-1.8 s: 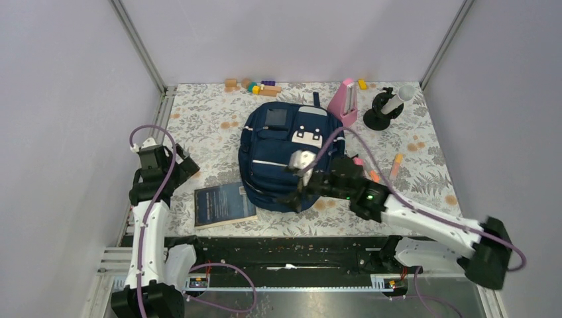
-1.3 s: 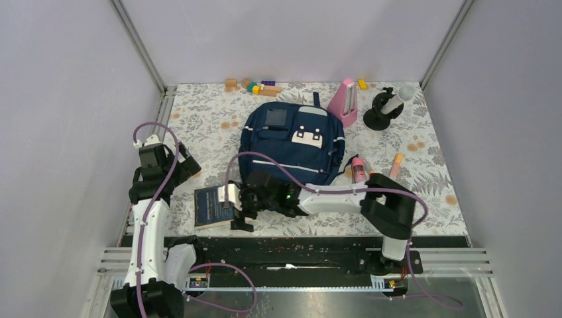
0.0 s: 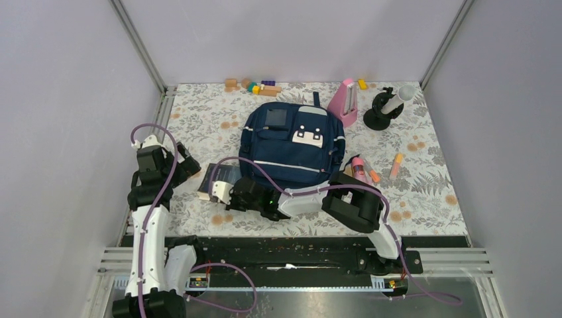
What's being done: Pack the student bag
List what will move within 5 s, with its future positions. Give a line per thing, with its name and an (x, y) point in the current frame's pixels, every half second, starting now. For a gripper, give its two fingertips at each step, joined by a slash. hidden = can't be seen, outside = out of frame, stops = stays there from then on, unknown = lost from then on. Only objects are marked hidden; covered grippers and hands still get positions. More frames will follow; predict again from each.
dark blue paperback book: (226, 185) (228, 176) (227, 175) (227, 175) (225, 171) (222, 163) (219, 156) (232, 160) (254, 170) (277, 171) (315, 171)
robot's left gripper: (174, 178)/(197, 163) (182, 191)/(200, 172) (201, 190)/(212, 171) (209, 182)/(216, 165) (222, 175)/(226, 169) (211, 169)/(212, 168) (194, 152)/(196, 151) (218, 153)/(219, 154) (234, 165)/(235, 166) (246, 160)/(247, 162) (252, 155)/(271, 167)
robot's right gripper: (228, 197)/(228, 197) (233, 184)/(233, 184) (234, 181)/(234, 181) (234, 181)/(234, 181) (234, 181)/(234, 181) (238, 171)/(249, 158) (259, 150)/(274, 136) (276, 153)/(287, 140) (271, 167)/(275, 153) (269, 170)/(269, 168) (326, 154)/(328, 153)

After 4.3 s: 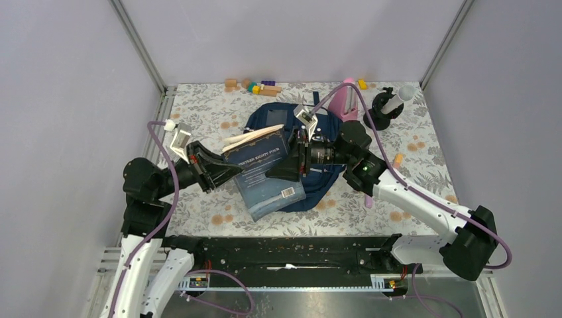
dark blue paperback book: (264, 171) (302, 171) (341, 171) (365, 172) (365, 173) (366, 175) (365, 175) (352, 187) (328, 193) (297, 195) (288, 187)
robot's left gripper: (244, 163)/(245, 164) (244, 148)/(261, 158) (283, 169)/(297, 189) (300, 188)/(305, 200) (300, 191)/(303, 200) (297, 187)/(302, 198) (292, 182)/(293, 183) (293, 155)/(294, 156) (294, 148)/(294, 149) (293, 149)/(293, 149) (289, 150)/(290, 150)
robot's right gripper: (265, 174)/(265, 165) (300, 160)/(302, 158) (358, 157)/(361, 157) (364, 165)/(367, 165) (364, 167)/(367, 167) (364, 169)/(367, 169) (363, 169)/(366, 169) (355, 176)/(358, 177) (325, 197)/(327, 197) (295, 191)/(297, 191) (285, 179)/(287, 179)

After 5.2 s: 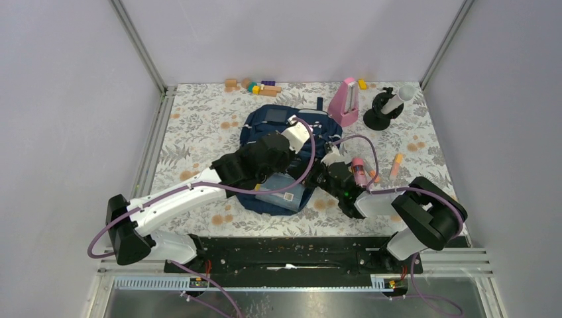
dark blue paperback book: (284, 183) (290, 181) (293, 181) (296, 180) (296, 179) (295, 177) (289, 168) (282, 158) (279, 155) (277, 155) (271, 156)
robot's left gripper: (289, 149)/(290, 150) (290, 149)/(290, 150) (289, 149)/(290, 150) (289, 150)/(290, 150) (290, 150)/(290, 150) (290, 150)/(290, 150) (289, 150)/(290, 150) (288, 149)/(289, 149) (283, 145)/(284, 146) (269, 145)/(270, 145) (251, 146)/(252, 147)
robot's right gripper: (288, 170)/(290, 170) (292, 164)/(306, 166) (309, 168)/(323, 170) (312, 195)/(322, 197) (302, 206)/(308, 207) (296, 203)/(302, 205) (294, 194)/(297, 194) (292, 173)/(294, 174) (297, 170)/(315, 167) (322, 170)/(340, 167) (307, 171)/(318, 166)

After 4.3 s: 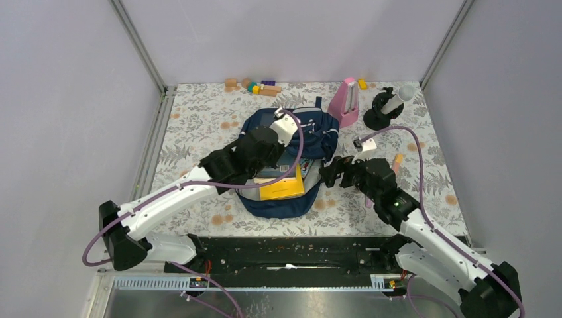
navy blue backpack: (284, 162) (280, 162) (276, 162) (273, 162) (272, 162) (270, 162) (269, 161) (268, 160) (270, 159) (272, 159) (275, 160)
dark blue paperback book: (278, 155) (273, 155) (267, 156) (264, 156) (263, 156) (262, 156) (261, 155) hidden hidden hidden hidden
yellow book: (280, 178) (272, 178) (264, 178) (260, 177) (258, 177) (256, 177) (254, 177) (252, 177) (255, 176) (260, 177) (265, 178)
robot's left gripper: (277, 144)/(278, 144) (256, 147)/(257, 147) (249, 145)/(250, 146) (249, 145)/(250, 146) (248, 145)/(249, 146) (248, 145)/(249, 146) (249, 146)/(250, 146) (256, 159)/(256, 159) (261, 175)/(262, 176) (264, 182)/(265, 182) (272, 185)/(272, 185)
robot's right gripper: (319, 169)/(339, 165) (312, 174)/(325, 170) (304, 169)/(313, 164) (300, 173)/(308, 167) (296, 170)/(300, 168) (295, 171)/(296, 170) (294, 175)/(295, 174) (294, 183)/(294, 182) (292, 192)/(293, 191) (294, 194)/(295, 194) (299, 200)/(299, 200)

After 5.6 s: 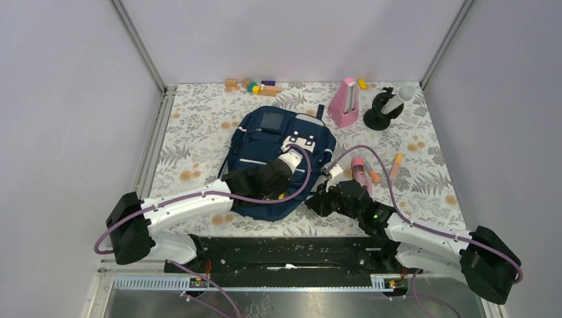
robot's left gripper: (278, 185)/(278, 185) (282, 186)/(282, 186) (271, 177)/(286, 185) (227, 161)/(254, 160) (214, 172)/(227, 164) (225, 174)/(230, 170) (228, 173)/(229, 173) (229, 175)/(229, 175) (228, 174)/(229, 174) (218, 180)/(232, 168) (225, 180)/(247, 176)
robot's right gripper: (304, 202)/(305, 202) (294, 210)/(295, 209) (291, 209)/(291, 208) (291, 210)/(292, 210) (292, 210)/(292, 210) (292, 211)/(293, 210) (292, 211)/(293, 211) (283, 218)/(283, 217) (277, 219)/(277, 219) (273, 220)/(274, 220) (273, 208)/(273, 207)

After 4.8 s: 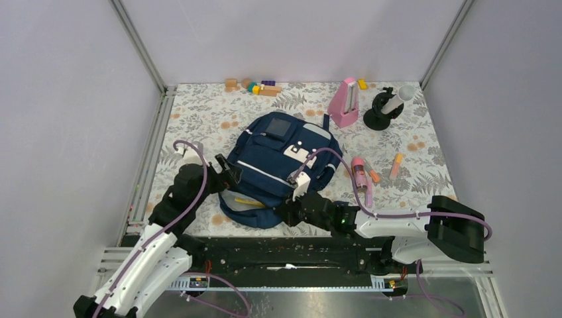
navy blue backpack: (280, 168) (280, 164) (280, 164) (282, 162) (284, 157) stops
yellow book: (263, 185) (263, 182) (263, 182) (264, 178) (266, 171) hidden hidden hidden hidden hidden hidden
robot's left gripper: (220, 175)/(241, 168) (221, 189)/(244, 181) (228, 191)/(246, 179) (243, 181)/(244, 180) (238, 171)/(255, 165) (235, 179)/(254, 176) (255, 181)/(256, 181) (256, 182)/(256, 182) (254, 182)/(254, 182) (231, 187)/(253, 183) (233, 198)/(255, 196)
robot's right gripper: (274, 210)/(275, 210) (274, 205)/(275, 205) (273, 206)/(274, 206) (274, 204)/(275, 204) (271, 198)/(272, 198) (261, 197)/(262, 196) (263, 201)/(263, 201) (256, 200)/(256, 200) (250, 201)/(252, 198) (276, 193)/(293, 178) (287, 200)/(301, 183)

